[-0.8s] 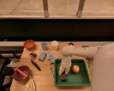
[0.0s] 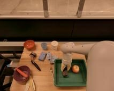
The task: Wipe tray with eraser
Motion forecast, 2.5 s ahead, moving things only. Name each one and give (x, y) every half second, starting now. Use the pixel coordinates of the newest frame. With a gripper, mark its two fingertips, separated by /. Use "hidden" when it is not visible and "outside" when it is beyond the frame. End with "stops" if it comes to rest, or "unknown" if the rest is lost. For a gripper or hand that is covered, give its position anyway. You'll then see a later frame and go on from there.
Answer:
black eraser: (65, 72) (65, 76) (69, 74) (66, 71) (67, 71) (67, 71)
robot gripper: (62, 71)/(68, 71) (62, 75)/(68, 75) (65, 73)/(72, 72) (63, 70)/(69, 70) (63, 70)/(70, 70) (64, 71)/(71, 70)

